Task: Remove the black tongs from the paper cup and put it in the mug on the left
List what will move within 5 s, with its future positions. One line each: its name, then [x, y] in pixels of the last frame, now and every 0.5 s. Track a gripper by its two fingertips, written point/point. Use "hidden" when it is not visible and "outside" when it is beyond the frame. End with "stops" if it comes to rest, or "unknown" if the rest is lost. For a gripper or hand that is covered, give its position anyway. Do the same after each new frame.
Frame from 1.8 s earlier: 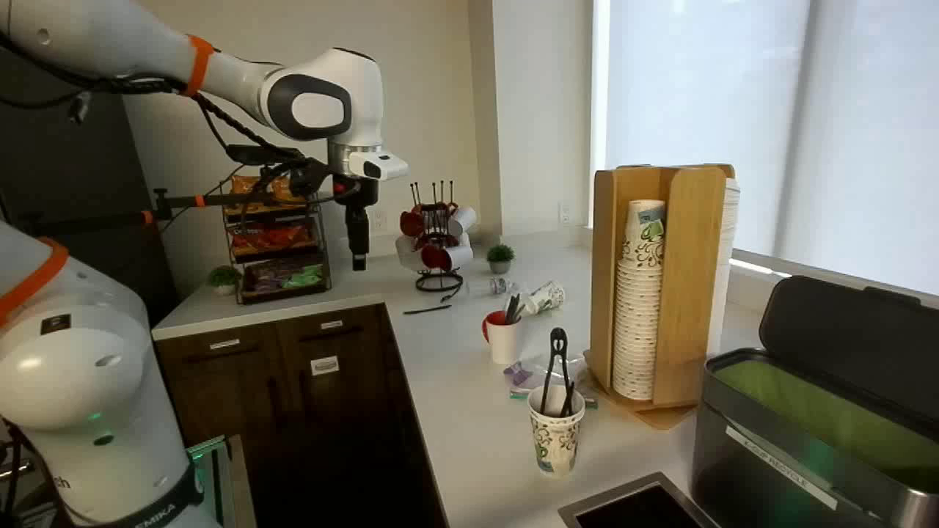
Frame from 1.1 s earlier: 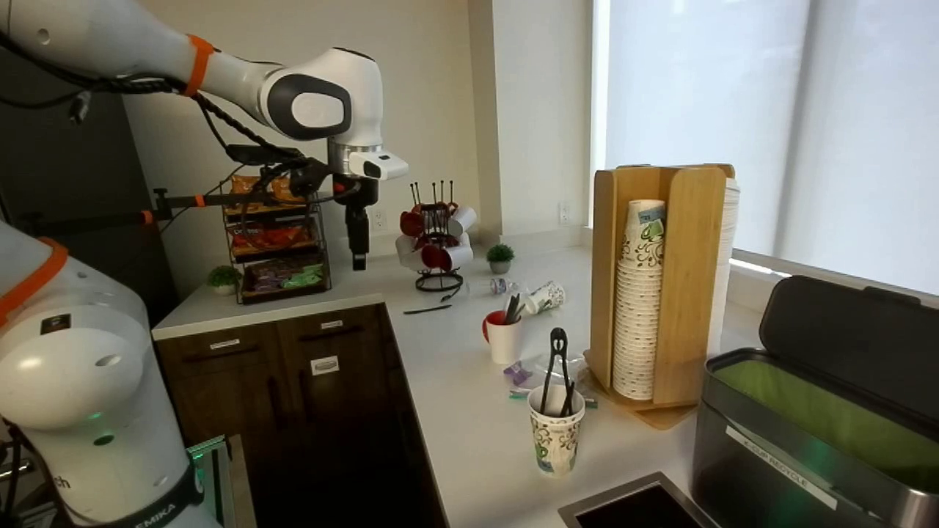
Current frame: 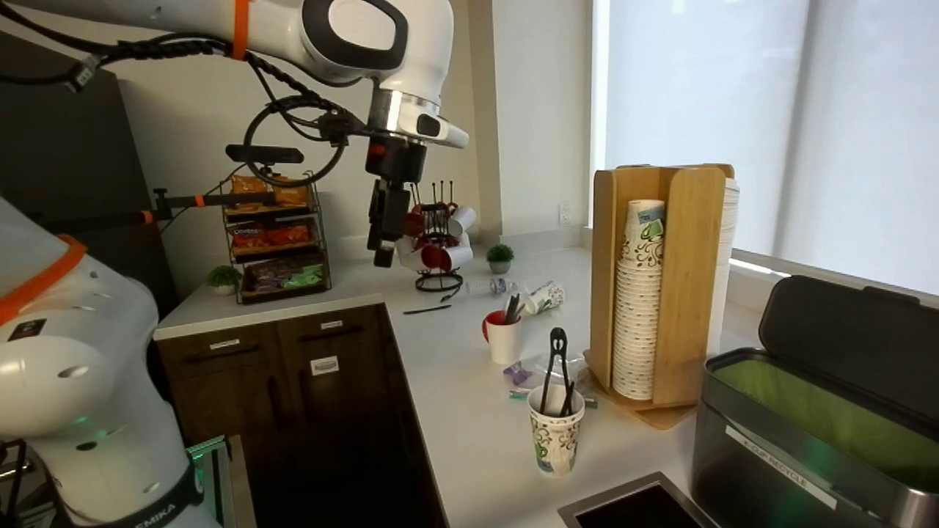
gripper: [383, 267]/[375, 252] [394, 248]/[369, 242] [425, 238]/[388, 232] [468, 236]/[423, 237] [557, 246]/[492, 247] [569, 249]/[502, 249] [598, 260]/[533, 263] [584, 306]/[526, 301] [578, 312]/[522, 307] [573, 321]/[518, 317] [574, 346]/[518, 340]

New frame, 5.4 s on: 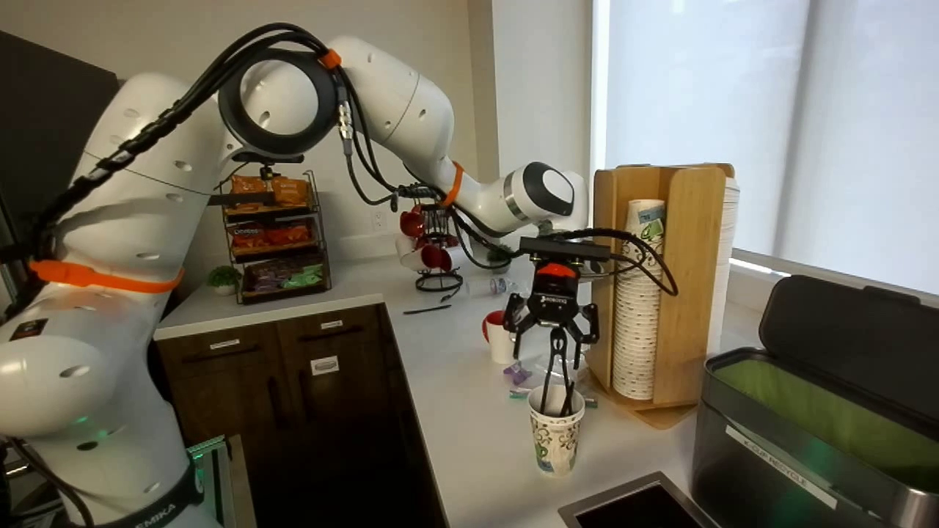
black tongs: [556, 389] [556, 389] [556, 389] [556, 389] [555, 389] [554, 390] [552, 385] [548, 367] [544, 349] [544, 313] [537, 285]
gripper: [575, 367]/[520, 359] [570, 374]/[514, 363] [583, 377]/[525, 367] [587, 376]/[531, 368] [582, 386]/[533, 380] [566, 398]/[544, 394] [562, 396]/[543, 393] [558, 375]/[539, 372] [552, 345]/[532, 343] [552, 311]/[533, 311] [549, 280]/[531, 283]

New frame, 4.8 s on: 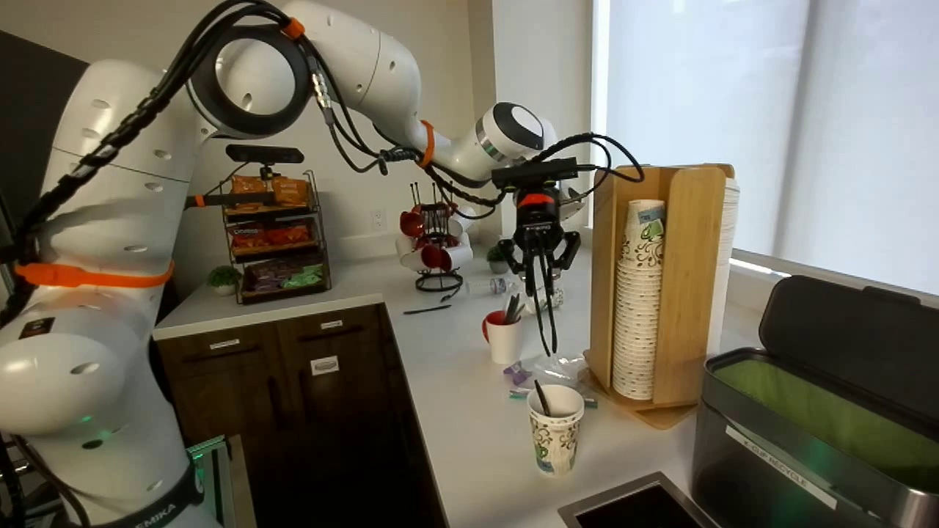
black tongs: [541, 292] [530, 275] [534, 273] [523, 273] [516, 270] [510, 268] [505, 265] [505, 259] [507, 265] [508, 270] [504, 275]
gripper: [552, 292]/[533, 294] [542, 270]/[525, 273] [546, 265]/[531, 267] [538, 265]/[524, 267] [513, 259]/[502, 262] [519, 254]/[508, 257] [512, 254]/[502, 256] [516, 248]/[510, 252] [527, 255]/[523, 259] [519, 263]/[514, 266] [513, 266]/[507, 268]

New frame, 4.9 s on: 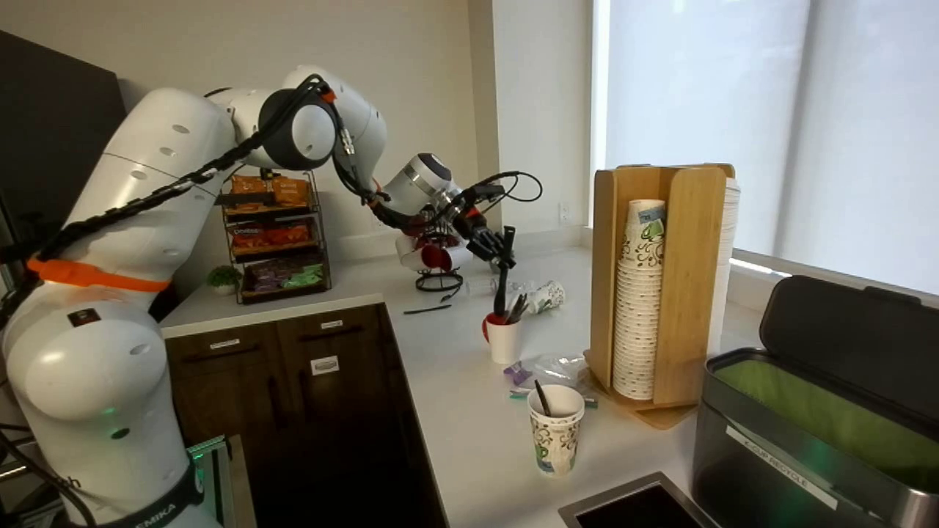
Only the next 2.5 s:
black tongs: [503, 273] [506, 283] [506, 299] [505, 302] stops
gripper: [514, 265]/[509, 268] [517, 274]/[511, 276] [517, 288]/[512, 289] [518, 296]/[513, 297] [519, 295]/[508, 295] [519, 270]/[504, 271]

